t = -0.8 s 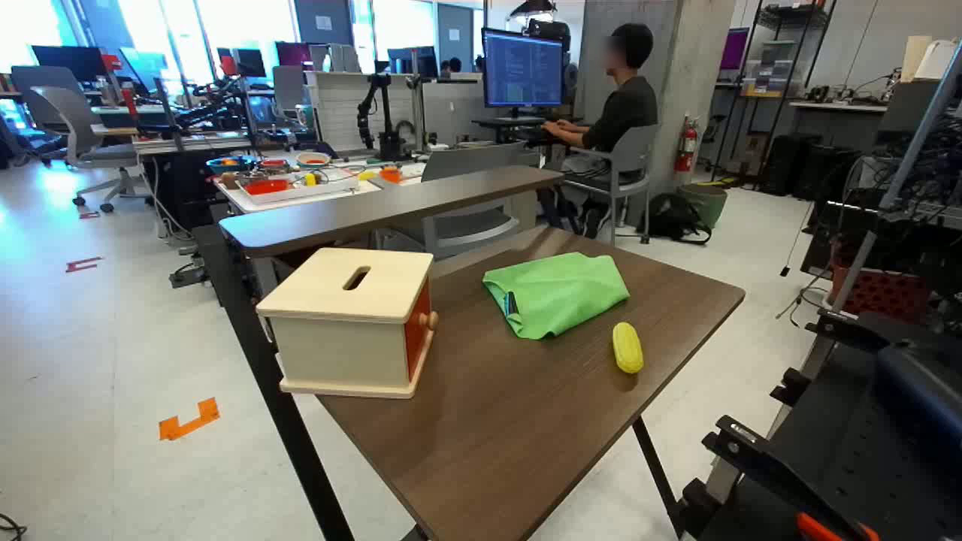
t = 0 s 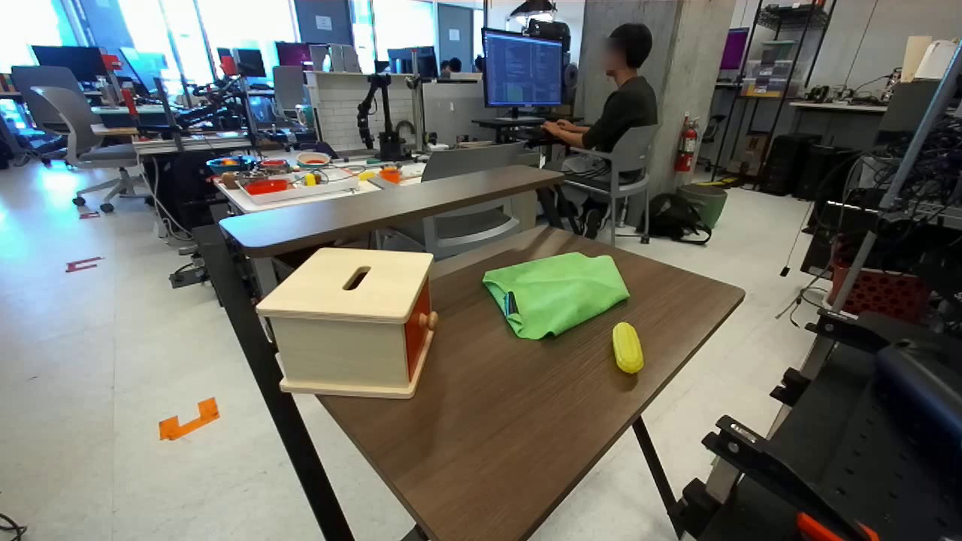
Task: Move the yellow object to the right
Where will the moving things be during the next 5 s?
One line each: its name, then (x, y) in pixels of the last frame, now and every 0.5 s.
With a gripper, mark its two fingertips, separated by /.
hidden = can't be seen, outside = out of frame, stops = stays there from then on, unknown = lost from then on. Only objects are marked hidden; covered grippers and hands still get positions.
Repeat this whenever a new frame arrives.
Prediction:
yellow toy corn: (627, 347) (627, 347) (627, 347) (627, 347) (627, 347) (627, 347) (628, 341) (637, 299) (646, 257) (668, 244) (689, 266)
gripper: outside outside/(885, 2) (792, 151)/(712, 163) (731, 249)/(651, 258) (707, 309)/(632, 315) (678, 341)/(608, 348) (636, 352)/(599, 353) (618, 316)/(597, 315) (637, 249)/(619, 248) (677, 247)/(660, 247) (697, 272)/(680, 272)

